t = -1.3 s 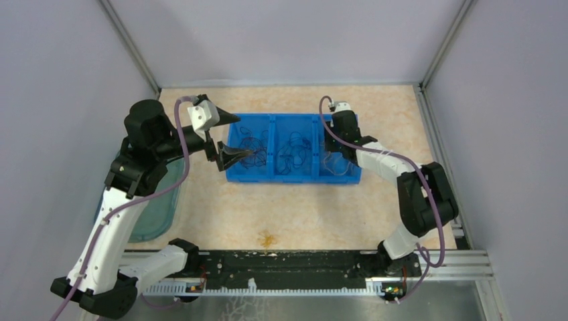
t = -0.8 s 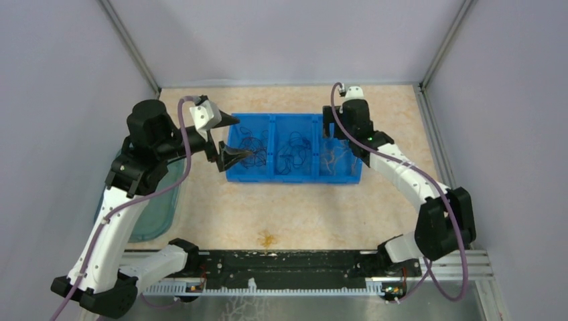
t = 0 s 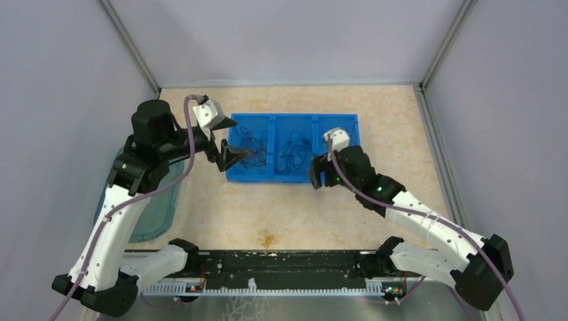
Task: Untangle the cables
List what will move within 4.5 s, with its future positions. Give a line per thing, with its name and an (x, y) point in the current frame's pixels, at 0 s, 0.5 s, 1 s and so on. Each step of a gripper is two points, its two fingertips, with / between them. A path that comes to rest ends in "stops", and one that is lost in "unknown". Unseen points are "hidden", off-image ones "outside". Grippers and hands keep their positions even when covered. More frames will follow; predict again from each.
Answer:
small yellow cable bundle: (267, 239) (267, 239) hidden (259, 202) (297, 167) (331, 156) (336, 165) stops
robot's left gripper: (238, 124)/(251, 151) (233, 145)/(245, 171) (234, 153)/(244, 180) (240, 172)/(244, 199) (238, 172)/(246, 197) (232, 161)/(245, 183) (212, 141)/(230, 153) (206, 156)/(225, 163) (203, 159)/(224, 165) (201, 146)/(223, 152)
robot's right gripper: (307, 173)/(326, 165) (268, 244)/(273, 228) (265, 229)/(265, 229) (262, 205)/(263, 205) (308, 154)/(308, 154) (323, 142)/(346, 142) (346, 140)/(374, 144) (388, 165)/(413, 179) (388, 160)/(412, 173) (370, 154)/(396, 158)

